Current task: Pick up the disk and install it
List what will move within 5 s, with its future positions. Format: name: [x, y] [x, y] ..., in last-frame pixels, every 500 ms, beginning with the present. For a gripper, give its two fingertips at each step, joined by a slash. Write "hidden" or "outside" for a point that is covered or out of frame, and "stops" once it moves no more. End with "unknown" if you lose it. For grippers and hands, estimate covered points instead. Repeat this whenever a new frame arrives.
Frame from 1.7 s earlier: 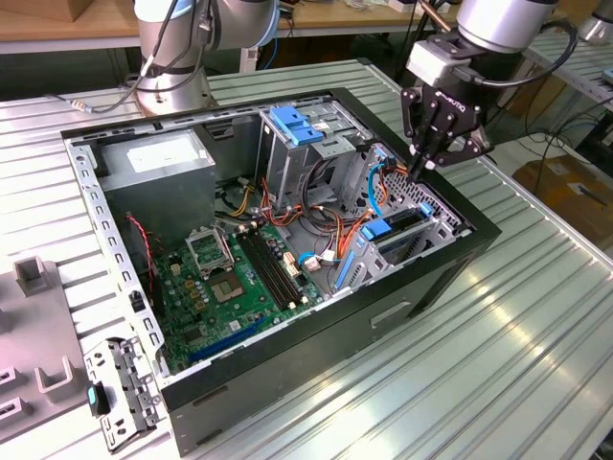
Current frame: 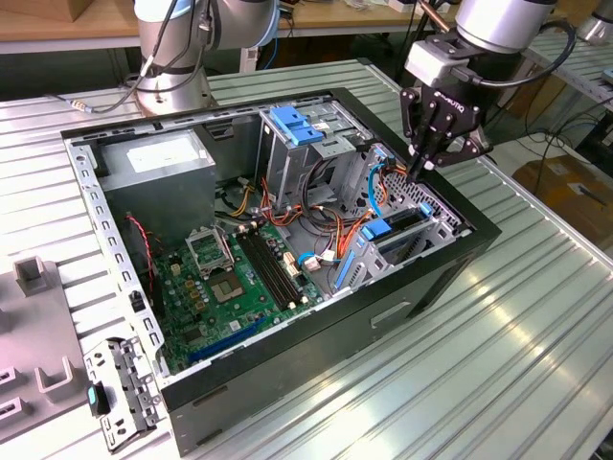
multicolored SATA power cable: [386, 177] [386, 181] [387, 184] [387, 187] [388, 190] [388, 192] stops
gripper: [415, 170]/[419, 174] [412, 172]/[415, 176] [417, 180]/[420, 183] [413, 184]/[416, 188] [412, 191]/[415, 194] [413, 197]/[416, 200] [413, 199]/[417, 202] stops

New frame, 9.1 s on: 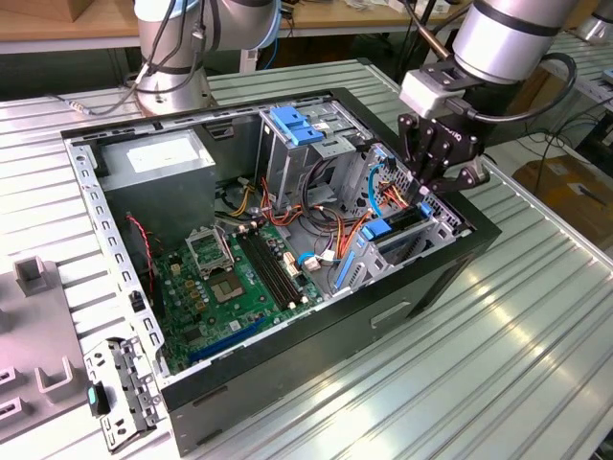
gripper: [415, 196]/[416, 196] [408, 199]/[408, 200] [410, 195]/[410, 195] [413, 182]/[413, 182] [413, 165]/[413, 165] [404, 156]/[404, 156] [399, 150]/[399, 150] [397, 151]/[397, 151] [393, 156]/[394, 156] stops

